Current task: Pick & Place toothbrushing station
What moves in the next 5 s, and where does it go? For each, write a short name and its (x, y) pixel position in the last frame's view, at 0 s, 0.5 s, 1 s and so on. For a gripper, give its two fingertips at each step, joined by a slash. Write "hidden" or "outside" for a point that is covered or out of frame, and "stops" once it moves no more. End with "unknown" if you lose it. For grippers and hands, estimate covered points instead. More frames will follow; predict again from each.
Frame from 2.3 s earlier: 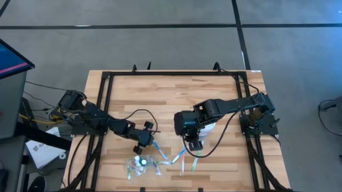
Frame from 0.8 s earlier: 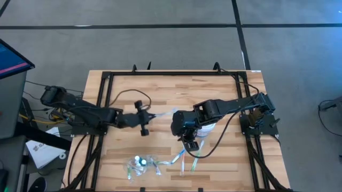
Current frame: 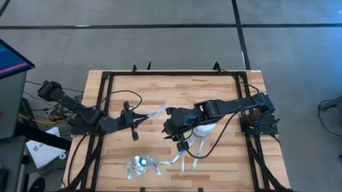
blue wrapped toothbrush: (154, 114) (153, 117) (152, 121) (155, 123) (159, 125) (163, 125) (167, 124) stops
robot's left gripper: (149, 115)/(149, 116) (146, 118)/(146, 118) (148, 124)/(148, 124) (152, 126)/(152, 127) (153, 126)/(153, 127) (159, 127)/(159, 128) (164, 126)/(164, 127) (164, 125)/(164, 126) (161, 123)/(161, 126) (161, 123)/(161, 128) (167, 120)/(168, 127)
robot's right gripper: (164, 138)/(163, 133) (166, 135)/(165, 131) (170, 132)/(170, 129) (169, 130)/(168, 127) (169, 130)/(168, 125) (169, 128)/(167, 120) (169, 128)/(167, 120) (168, 125)/(168, 124) stops

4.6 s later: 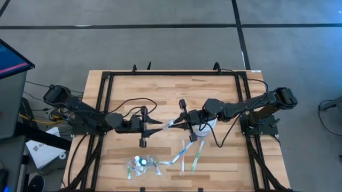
robot's left gripper: (163, 123)/(163, 129) (168, 120)/(168, 128) (169, 119)/(169, 125) (169, 123)/(169, 123) (169, 121)/(169, 124) (172, 121)/(172, 125) (171, 122)/(171, 123) (171, 123)/(171, 124) (171, 123)/(171, 123) (170, 123)/(170, 123) (163, 128)/(163, 128)

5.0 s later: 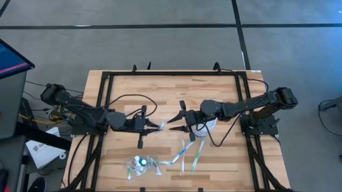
blue wrapped toothbrush: (161, 127) (153, 141) (150, 150) (152, 155) stops
robot's left gripper: (163, 128)/(163, 128) (156, 141)/(156, 141) (153, 149)/(153, 149) (156, 155)/(156, 155) (157, 159)/(156, 159) (156, 157)/(156, 158) (156, 156)/(156, 158) (156, 155)/(155, 158) (155, 155)/(155, 155) stops

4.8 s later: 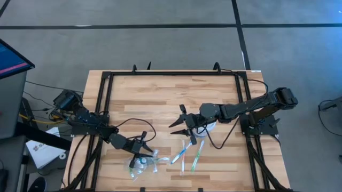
robot's left gripper: (155, 153)/(154, 156) (154, 150)/(152, 155) (153, 150)/(151, 156) (152, 142)/(150, 148) (155, 127)/(155, 133) stops
robot's right gripper: (170, 133)/(169, 128) (170, 133)/(169, 128) (170, 134)/(169, 128) (174, 140)/(172, 135) (190, 157)/(188, 152) (200, 166)/(200, 161) (199, 163)/(201, 160) (195, 164)/(198, 161) (197, 161)/(200, 159) (197, 154)/(200, 153) (197, 153)/(200, 152)

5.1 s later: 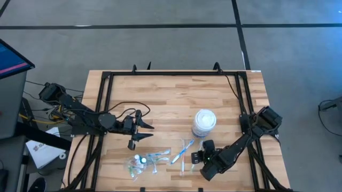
green wrapped toothbrush: (197, 156) (198, 156) (201, 155) (204, 157) (194, 156) (178, 149) (168, 145) (161, 142) (156, 141) (152, 139) (152, 139)
robot's left gripper: (155, 129)/(154, 135) (155, 129)/(154, 135) (155, 129)/(154, 135) (155, 129)/(154, 135) (155, 129)/(154, 135) (154, 130)/(153, 136) (154, 131)/(152, 136) (151, 137)/(149, 143) (151, 134)/(149, 140) (151, 135)/(149, 141) (151, 137)/(149, 142)
robot's right gripper: (197, 153)/(200, 152) (200, 155)/(203, 155) (203, 156)/(203, 156) (204, 156)/(204, 156) (193, 155)/(193, 155) (176, 150)/(176, 150) (164, 143)/(164, 143) (157, 140)/(157, 140) (154, 140)/(154, 140) (150, 138)/(150, 138) (151, 139)/(151, 139)

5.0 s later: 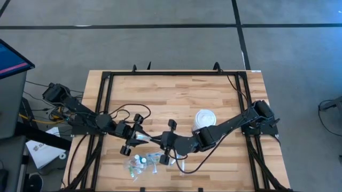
green wrapped toothbrush: (152, 139) (152, 141) (150, 142) (145, 143) (141, 144) (138, 144) (140, 148) (143, 152) (147, 156) stops
robot's left gripper: (151, 137)/(149, 142) (150, 139)/(150, 140) (149, 141)/(149, 141) (144, 140)/(144, 141) (142, 141)/(142, 142) (139, 141)/(139, 141) (138, 142)/(138, 142) (144, 149)/(144, 150) (148, 152)/(148, 152) (151, 155)/(150, 156) (152, 155)/(152, 156)
robot's right gripper: (151, 139)/(151, 139) (151, 140)/(151, 139) (154, 145)/(154, 143) (155, 146)/(155, 144) (156, 148)/(156, 145) (157, 149)/(158, 147) stops

